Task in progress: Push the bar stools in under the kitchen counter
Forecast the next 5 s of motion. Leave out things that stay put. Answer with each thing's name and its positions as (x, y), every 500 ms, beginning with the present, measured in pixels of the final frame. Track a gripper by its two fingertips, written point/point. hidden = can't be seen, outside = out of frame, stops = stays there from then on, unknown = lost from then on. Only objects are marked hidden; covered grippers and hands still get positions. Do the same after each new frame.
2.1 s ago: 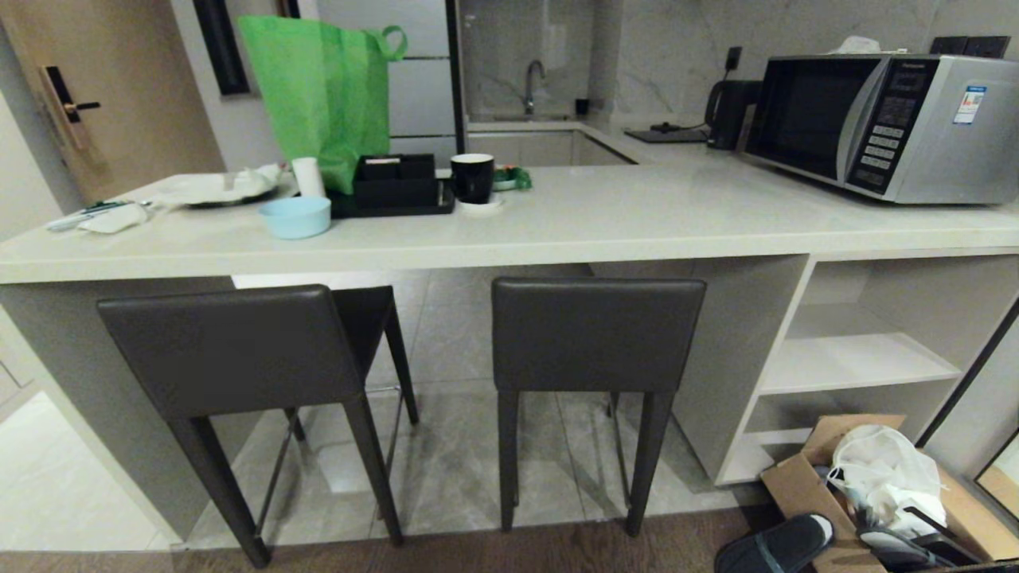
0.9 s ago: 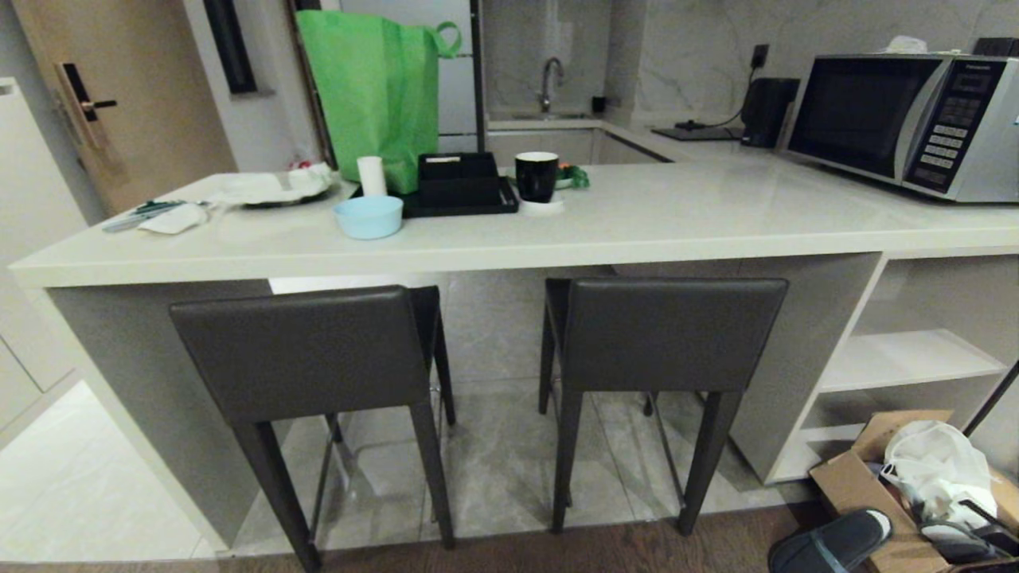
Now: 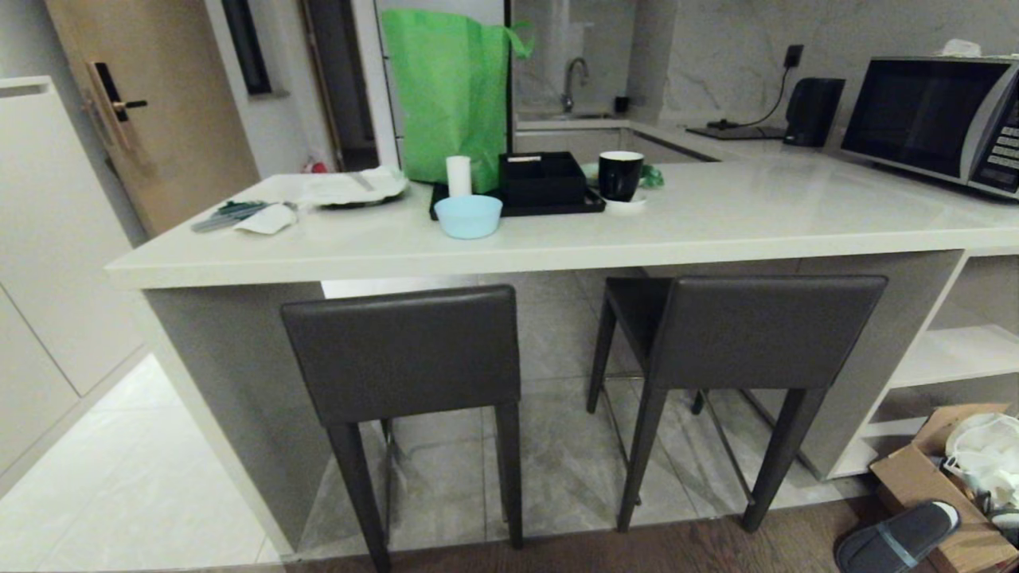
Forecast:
dark grey bar stool: (414, 404) (459, 406) (478, 407) (478, 407) (478, 407) (477, 398) (475, 393) (472, 398) (467, 421) (455, 450) (452, 455)

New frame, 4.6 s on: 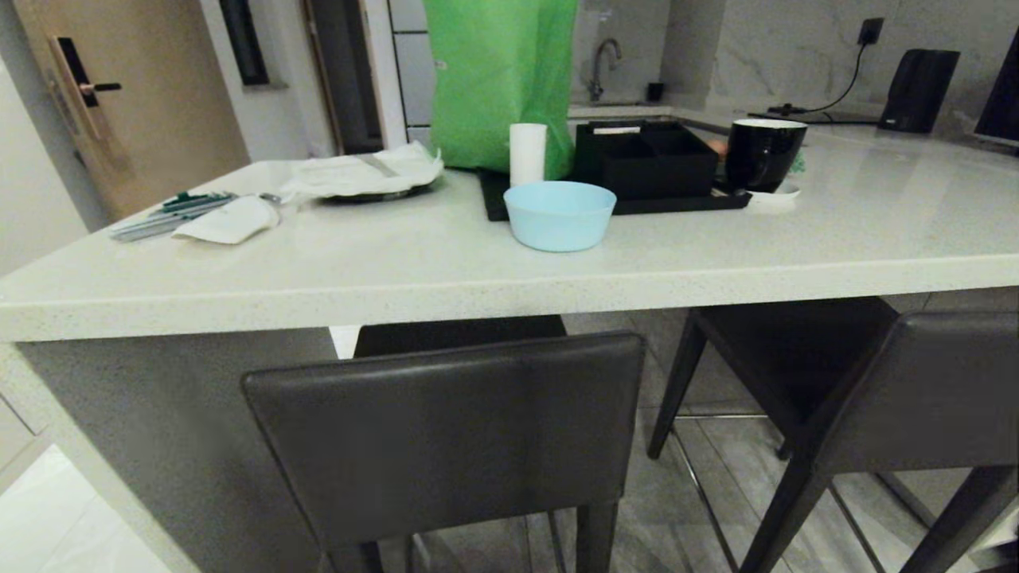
robot's left gripper: outside outside outside outside outside outside outside outside (249, 482)/(287, 566) (251, 428)/(260, 511) (265, 426)/(276, 493)
robot's right gripper: outside outside outside outside outside outside outside outside/(958, 493) (834, 558)/(836, 457) (747, 509)/(751, 425) (684, 459)/(699, 392)

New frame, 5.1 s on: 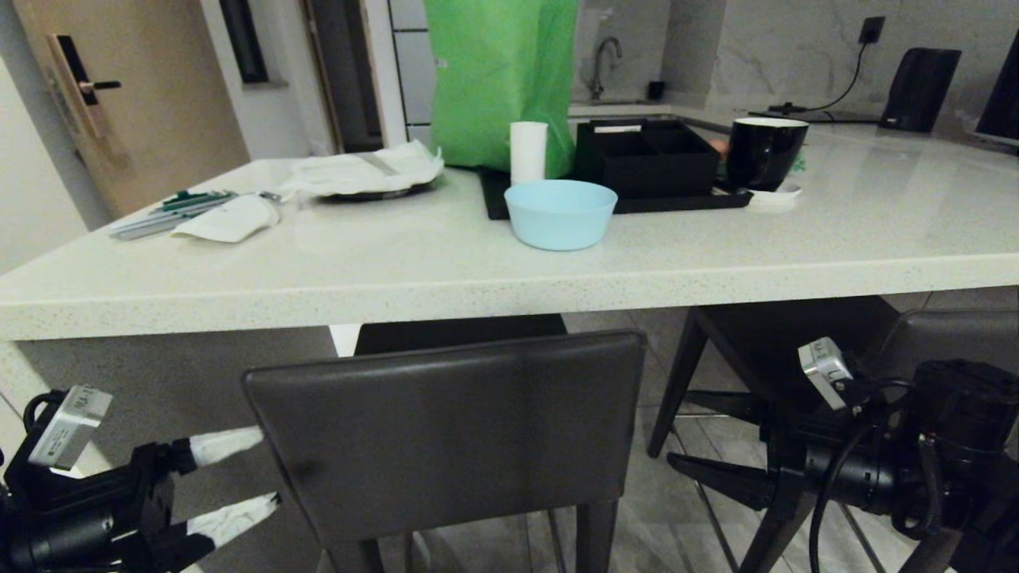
dark grey bar stool: (452, 455) (452, 455) (452, 455) (452, 455) (453, 451) (458, 446) (471, 438) (479, 433) stops
robot's left gripper: (266, 419)/(279, 483) (276, 419)/(290, 475) (278, 420)/(292, 477) (282, 423)/(295, 480) (289, 422)/(302, 480) (298, 425)/(311, 483) (296, 423)/(310, 480) (283, 356)/(303, 396) (331, 361)/(332, 412) (349, 355)/(345, 408) (362, 349)/(361, 398)
robot's right gripper: (672, 448)/(689, 386) (635, 422)/(654, 367) (584, 428)/(602, 370) (575, 431)/(595, 376) (566, 433)/(587, 377) (565, 435)/(585, 379) (567, 434)/(587, 378) (569, 428)/(591, 374) (569, 430)/(591, 376) (565, 435)/(587, 381) (562, 436)/(586, 383)

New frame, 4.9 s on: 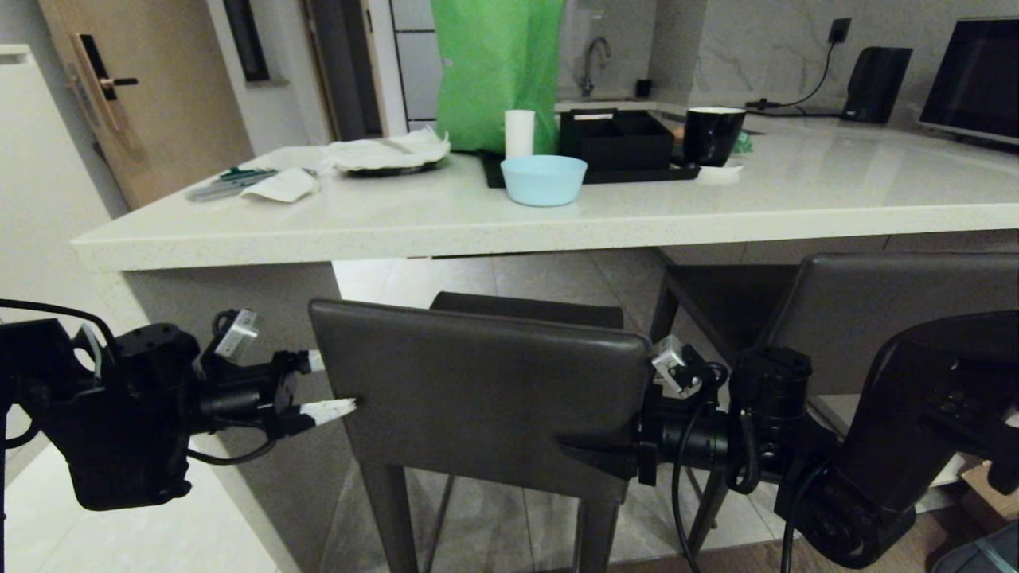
dark grey bar stool: (484, 435) (478, 438) (466, 446) (462, 446) stops
robot's left gripper: (357, 347)/(356, 396) (366, 375)/(365, 430) (348, 402)/(349, 460) (349, 411)/(351, 469) (350, 411)/(351, 472) (350, 409)/(351, 471) (332, 406)/(337, 463) (277, 412)/(284, 463) (200, 421)/(227, 461) (100, 418)/(176, 431) (46, 380)/(167, 364)
robot's right gripper: (563, 436)/(586, 383) (560, 435)/(583, 382) (556, 430)/(582, 379) (548, 429)/(576, 378) (548, 427)/(576, 375) (545, 428)/(573, 375) (553, 422)/(584, 372) (613, 436)/(639, 388) (669, 447)/(701, 394) (778, 363)/(869, 344) (910, 322)/outside

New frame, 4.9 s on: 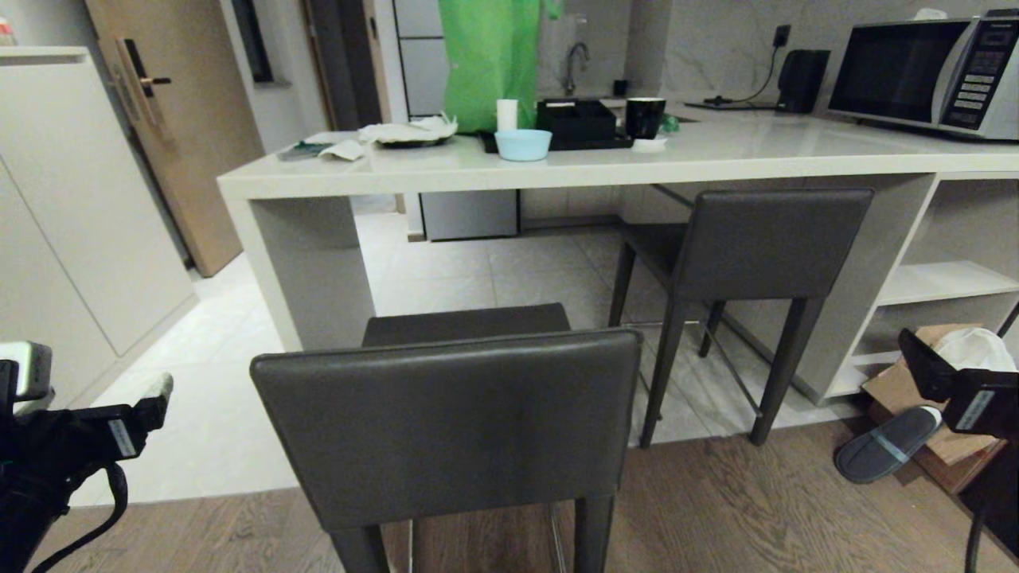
robot's left gripper: (57, 383)/(173, 370) (1, 350)/(141, 333) outside/(31, 351) outside outside outside outside outside outside outside outside
robot's right gripper: (898, 326)/outside outside outside outside outside outside outside outside outside outside outside

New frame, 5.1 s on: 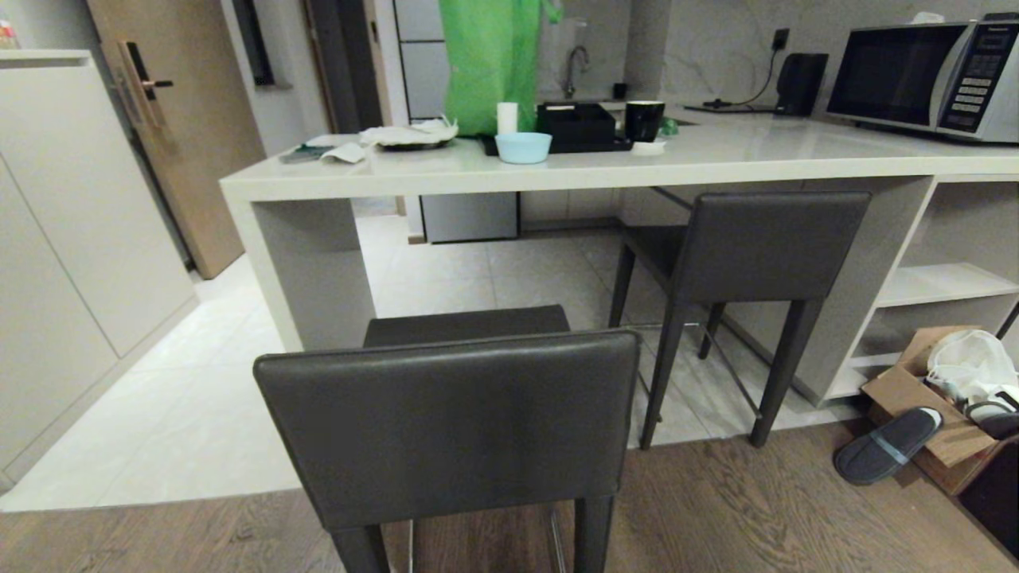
dark grey bar stool: (455, 447) (428, 447) (350, 447) (286, 447) (236, 446) (202, 442) (175, 441) (157, 441) (149, 443) (129, 458) (108, 476)

